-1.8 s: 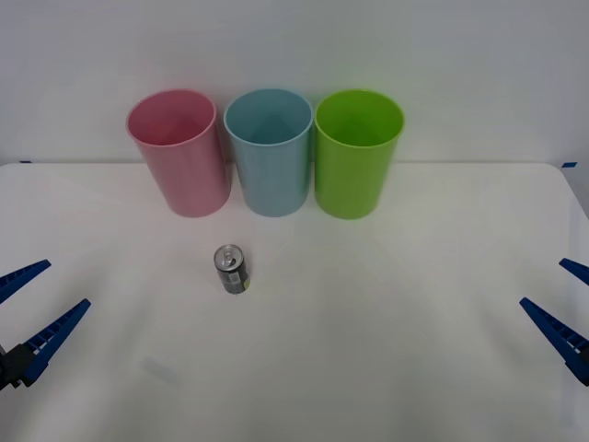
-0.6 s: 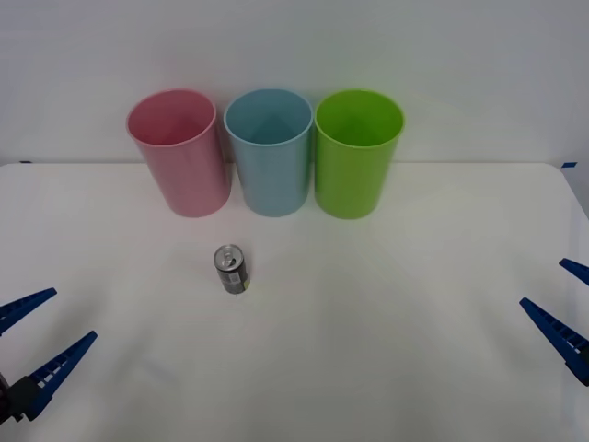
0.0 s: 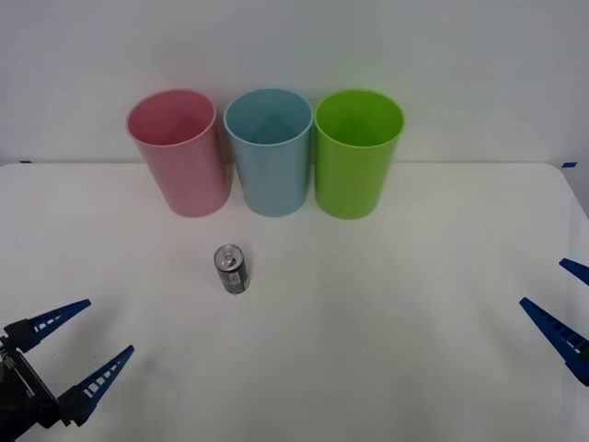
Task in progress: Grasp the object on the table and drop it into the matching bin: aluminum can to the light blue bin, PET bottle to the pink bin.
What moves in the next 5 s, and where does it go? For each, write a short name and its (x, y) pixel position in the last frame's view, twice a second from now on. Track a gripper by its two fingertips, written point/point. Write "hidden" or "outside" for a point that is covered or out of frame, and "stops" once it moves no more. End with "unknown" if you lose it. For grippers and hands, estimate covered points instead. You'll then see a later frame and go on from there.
black aluminum can: (232, 269) (232, 269) (232, 269) (232, 269) (232, 269) (232, 269) (232, 269) (231, 269) (225, 270) (205, 271) (174, 253)
robot's left gripper: (128, 348)/(88, 306) (166, 335)/(126, 298) (204, 318)/(168, 284) (229, 302)/(192, 271) (247, 291)/(211, 260) (259, 282)/(224, 251) (264, 280)/(229, 249) (254, 272)/(235, 255) (244, 265)/(241, 262) (220, 266)/(217, 264) (190, 254)/(187, 251)

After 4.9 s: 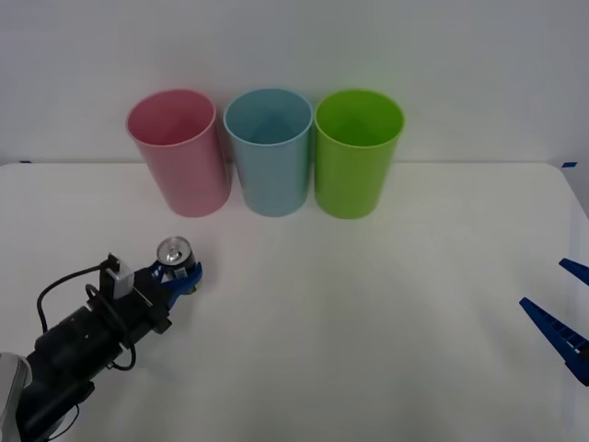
black aluminum can: (179, 266) (160, 216) (141, 166) (179, 99) (224, 59) (238, 52) (250, 61) (277, 139) hidden hidden hidden
robot's left gripper: (197, 259)/(194, 256) (169, 234)/(166, 231) (159, 161)/(155, 159) (198, 89)/(194, 87) (242, 51)/(238, 49) (261, 48)/(258, 46) (267, 50)/(254, 42) (283, 57)/(237, 33) (274, 63)/(230, 40) (228, 86)/(185, 64) (169, 135)/(128, 110)

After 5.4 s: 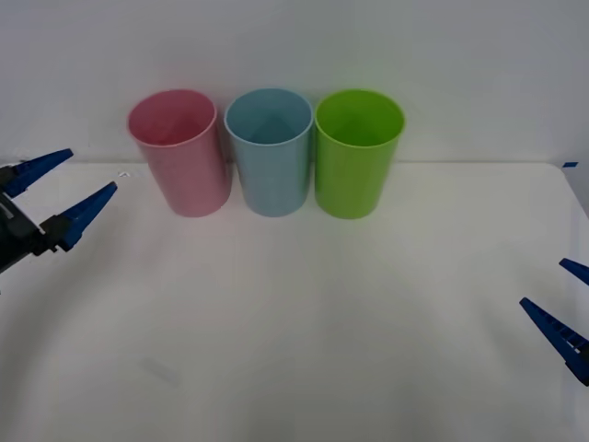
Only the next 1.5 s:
robot's left gripper: (110, 187)/(70, 156) (42, 260)/outside (9, 308)/outside (4, 347)/outside

